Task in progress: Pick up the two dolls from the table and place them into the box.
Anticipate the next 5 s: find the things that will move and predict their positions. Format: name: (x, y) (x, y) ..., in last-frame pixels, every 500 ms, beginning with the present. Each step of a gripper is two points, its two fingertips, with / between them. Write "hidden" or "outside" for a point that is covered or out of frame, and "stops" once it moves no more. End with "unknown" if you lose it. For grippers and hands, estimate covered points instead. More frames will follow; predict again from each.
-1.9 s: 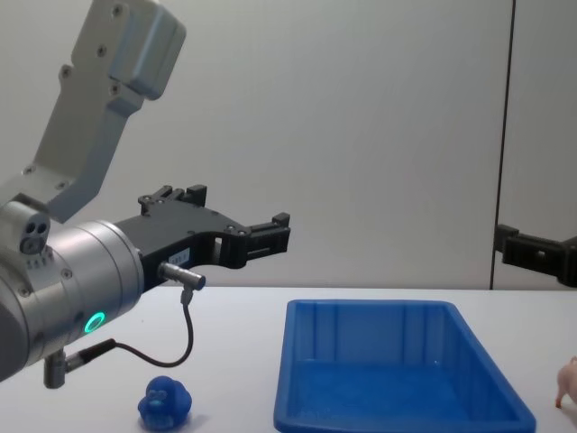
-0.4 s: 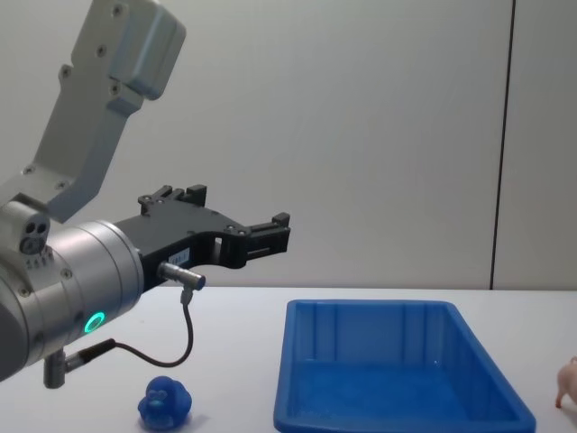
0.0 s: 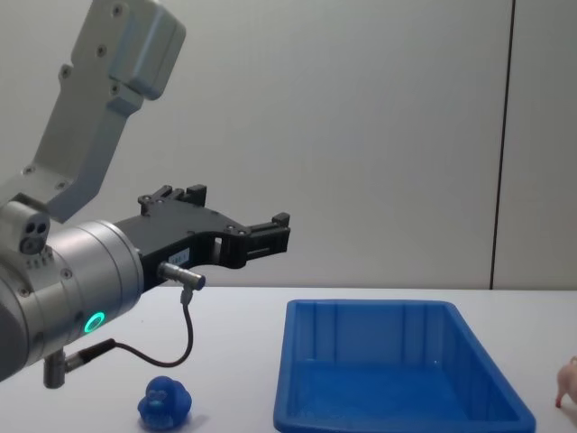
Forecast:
brown lion toy: hidden hidden hidden hidden hidden hidden (569, 221) (473, 319) (415, 384) (415, 402) (415, 416)
right gripper: outside outside outside outside outside outside (573, 241)/(575, 230) (477, 240)/(503, 226) (429, 246)/(472, 230) (454, 262)/(508, 244) (480, 286)/(540, 266)

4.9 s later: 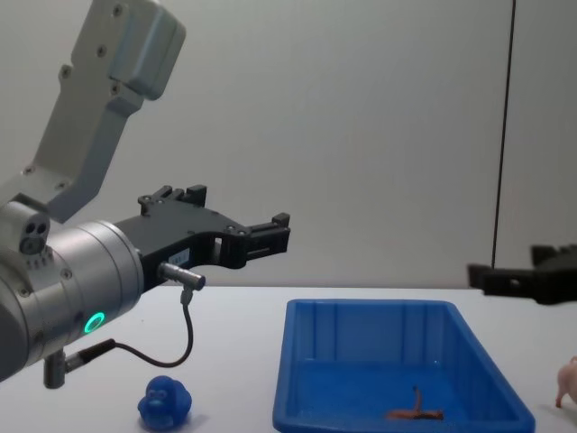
pink pig toy: (571, 382) (571, 382) (571, 382) (569, 382) (567, 382) (542, 342) (503, 277) (442, 299) (386, 392) stops
brown lion toy: (415, 416) (415, 416) (415, 416) (415, 416) (415, 416) (415, 416) (415, 416) (409, 414) (400, 410) stops
left gripper: (199, 192)/(283, 221) (199, 192)/(283, 221) (199, 192)/(283, 221) (199, 192)/(283, 221) (199, 192)/(283, 221) (199, 192)/(283, 221) (199, 192)/(283, 221) (199, 192)/(283, 221) (199, 192)/(283, 221) (199, 192)/(283, 221) (193, 204)/(275, 235)
right gripper: (473, 275)/(536, 256) (508, 328)/(557, 306) (544, 381)/(575, 356) (553, 390)/(575, 368) (563, 400)/(575, 379) (540, 364)/(554, 344) (494, 296)/(517, 278) (437, 255)/(473, 236) (406, 250)/(459, 226) (452, 246)/(510, 221) (484, 252)/(542, 228)

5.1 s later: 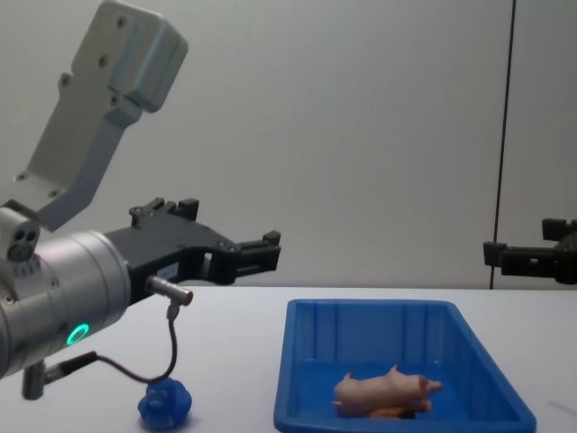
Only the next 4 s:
blue gorilla toy: (165, 403) (165, 403) (165, 403) (165, 403) (162, 400) (159, 396) (206, 385) (266, 373) (325, 361)
left gripper: (191, 207)/(273, 239) (169, 261)/(249, 291) (157, 305)/(232, 336) (146, 350)/(214, 380) (144, 366)/(200, 391) (145, 374)/(187, 393) (193, 321)/(241, 341) (252, 252)/(312, 277) (311, 184)/(383, 212)
right gripper: (489, 253)/(547, 229) (497, 254)/(554, 230) stops

